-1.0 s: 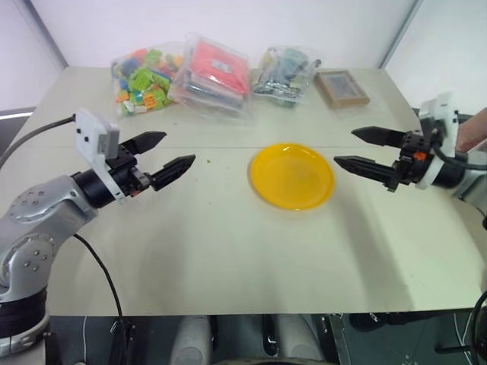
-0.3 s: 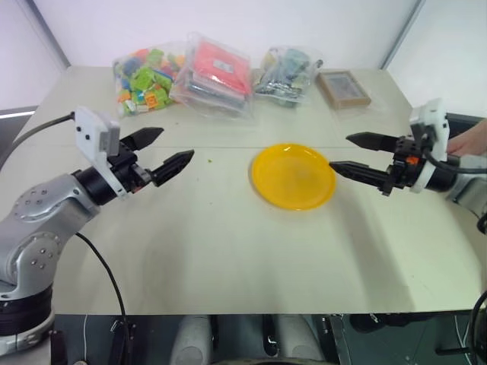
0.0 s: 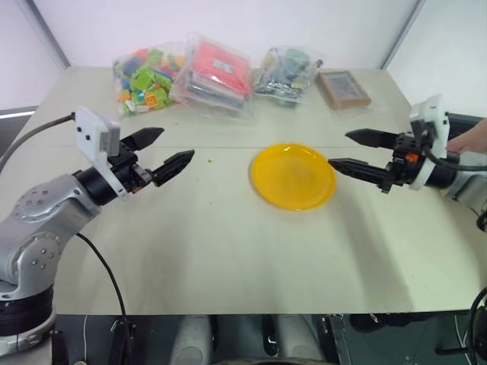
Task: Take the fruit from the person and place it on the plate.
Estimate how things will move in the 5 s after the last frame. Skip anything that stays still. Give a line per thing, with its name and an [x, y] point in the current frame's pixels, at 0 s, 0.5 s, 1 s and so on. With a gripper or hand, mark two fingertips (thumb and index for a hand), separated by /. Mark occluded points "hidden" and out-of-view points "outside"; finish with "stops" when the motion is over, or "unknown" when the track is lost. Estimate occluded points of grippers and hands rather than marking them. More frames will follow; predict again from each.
pale yellow fruit: hidden [340, 79] [254, 61] [235, 53] [231, 50] [231, 47] [231, 43] [238, 85] [278, 132] [303, 170] [307, 174]
left gripper: [164, 129]/[195, 151] [166, 126]/[196, 148] [158, 106]/[193, 123] [175, 83]/[206, 82] [205, 65]/[235, 59] [211, 59]/[235, 49] [218, 52]/[236, 44] [228, 91]/[242, 88] [269, 135]/[279, 139] [295, 167]/[304, 177] [279, 122]/[300, 139]
right gripper: [345, 135]/[327, 160] [342, 135]/[326, 161] [337, 130]/[320, 158] [330, 121]/[313, 149] [327, 120]/[310, 148] [326, 122]/[309, 150] [326, 122]/[307, 149] [322, 125]/[305, 153] [353, 159]/[331, 189] [361, 165]/[334, 194] [352, 166]/[326, 195]
human hand: [441, 158]/[428, 151] [342, 83]/[338, 77] [238, 45]/[234, 39] [220, 34]/[216, 29] [216, 34]/[212, 28] [215, 32]/[212, 24] [215, 28]/[212, 21] [390, 121]/[381, 112] [466, 176]/[431, 148] [472, 182]/[419, 148] [470, 179]/[415, 148]

